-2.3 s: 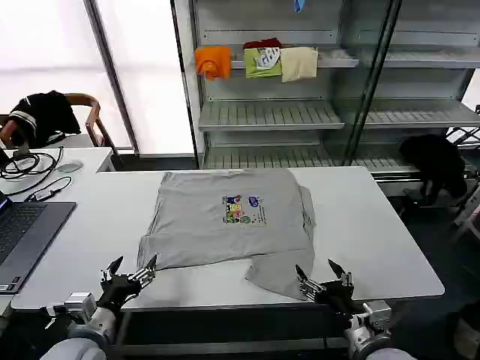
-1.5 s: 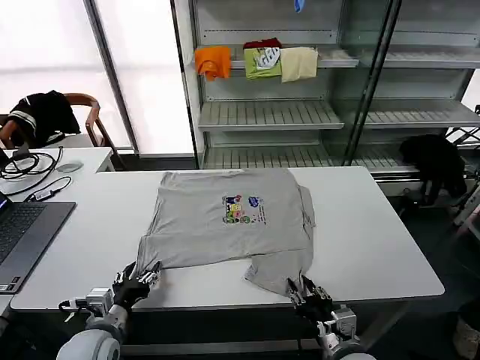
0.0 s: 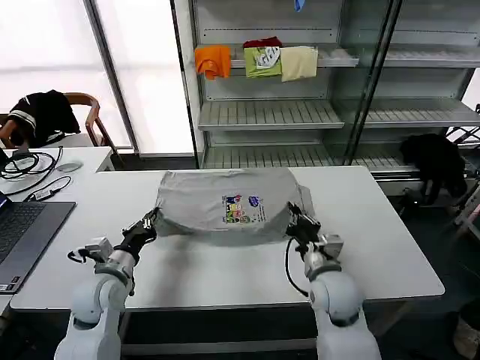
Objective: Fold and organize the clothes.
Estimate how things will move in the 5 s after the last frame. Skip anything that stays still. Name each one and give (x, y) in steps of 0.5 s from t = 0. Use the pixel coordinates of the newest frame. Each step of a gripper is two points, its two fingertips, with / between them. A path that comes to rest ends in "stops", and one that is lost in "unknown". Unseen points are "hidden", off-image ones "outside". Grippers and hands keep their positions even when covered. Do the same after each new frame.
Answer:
grey printed T-shirt: (234, 202) (233, 202) (233, 201) (233, 200) (233, 200) (233, 200) (233, 201) (233, 207) (229, 224) (224, 243) (219, 247)
robot's left gripper: (154, 207)/(155, 207) (152, 206)/(152, 206) (143, 206)/(166, 204) (143, 210)/(166, 209) (147, 218)/(170, 218) (157, 221)/(157, 221) (158, 224)/(158, 224) (152, 228)/(152, 228) (129, 251)/(129, 251) (97, 273)/(126, 269) (79, 246)/(110, 241)
robot's right gripper: (285, 190)/(285, 190) (286, 179)/(286, 179) (277, 169)/(299, 166) (276, 183)/(299, 180) (291, 207)/(314, 205) (309, 217)/(309, 217) (307, 217)/(307, 217) (310, 223)/(310, 223) (312, 249)/(312, 249) (297, 272)/(326, 265) (298, 231)/(328, 223)

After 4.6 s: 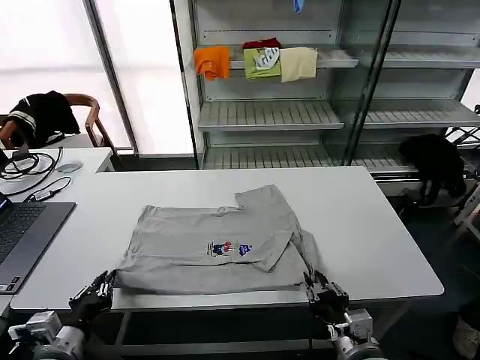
grey printed T-shirt: (223, 245) (217, 247) (217, 247) (217, 247) (217, 247) (217, 247) (217, 247) (216, 247) (215, 251) (213, 259) (214, 262)
robot's left gripper: (93, 272)/(123, 267) (81, 235)/(112, 231) (121, 201)/(147, 201) (141, 203)/(163, 205) (145, 207)/(156, 207) (153, 210)/(153, 210) (154, 211)/(154, 211) (150, 198)/(150, 198) (143, 202)/(143, 202) (142, 220)/(142, 220) (129, 236)/(151, 235)
robot's right gripper: (299, 268)/(328, 261) (295, 219)/(324, 211) (275, 184)/(299, 179) (261, 188)/(282, 185) (263, 192)/(283, 189) (272, 195)/(272, 195) (273, 194)/(273, 194) (269, 185)/(269, 185) (276, 200)/(276, 200) (283, 224)/(283, 224) (275, 243)/(300, 240)

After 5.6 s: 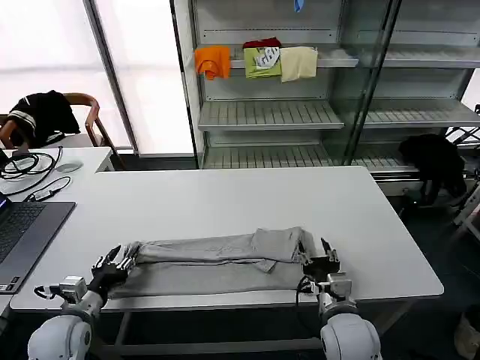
grey printed T-shirt: (215, 265) (215, 265) (216, 265) (216, 265) (217, 265) (217, 265) (188, 261) (154, 256) (161, 256) (181, 258) (185, 260)
robot's left gripper: (116, 246)/(142, 246) (124, 257)/(125, 257) (130, 258)/(130, 258) (117, 261)/(143, 259) (127, 260)/(128, 260) (134, 262)/(134, 262) (122, 251)/(122, 251) (49, 223)/(49, 223) (117, 214)/(118, 214) (183, 221)/(184, 221) (200, 229)/(226, 235)
robot's right gripper: (297, 233)/(325, 230) (292, 208)/(321, 205) (294, 202)/(323, 199) (292, 202)/(321, 199) (293, 203)/(321, 200) (295, 202)/(323, 200) (296, 203)/(324, 201) (295, 205)/(323, 204) (297, 210)/(325, 209) stops

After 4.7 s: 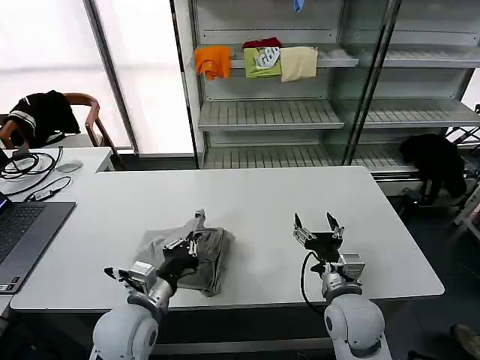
grey printed T-shirt: (185, 258) (186, 260) (187, 260) (187, 260) (187, 260) (188, 260) (166, 255) (77, 234) (85, 223) (141, 229) (189, 234)
robot's left gripper: (198, 226)/(201, 227) (207, 230)/(234, 236) (188, 227)/(215, 232) (131, 242)/(156, 241) (140, 249)/(141, 249) (147, 253)/(147, 253) (127, 237)/(127, 237) (43, 202)/(43, 202) (80, 210)/(81, 210) (176, 227)/(176, 227) (219, 212)/(244, 221)
robot's right gripper: (298, 211)/(325, 210) (296, 211)/(323, 210) (298, 213)/(325, 212) (295, 213)/(322, 212) (295, 214)/(321, 213) (297, 213)/(324, 212) (298, 212)/(324, 212) (293, 214)/(319, 213) (301, 222)/(327, 221) (309, 222)/(335, 221) (299, 217)/(325, 216)

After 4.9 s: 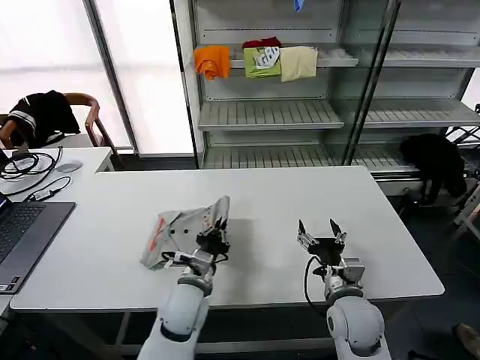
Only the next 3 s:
grey printed T-shirt: (186, 233) (200, 236) (208, 238) (212, 238) (217, 238) (227, 239) (237, 240)
robot's left gripper: (210, 214)/(235, 223) (227, 208)/(253, 215) (161, 200)/(189, 204) (138, 204)/(167, 206) (125, 210)/(155, 212) (130, 214)/(159, 215) (132, 225)/(160, 226)
robot's right gripper: (301, 217)/(328, 216) (275, 222)/(300, 222) (247, 238)/(247, 238) (240, 241)/(240, 241) (251, 236)/(251, 236) (267, 238)/(289, 242) (299, 235)/(325, 233)

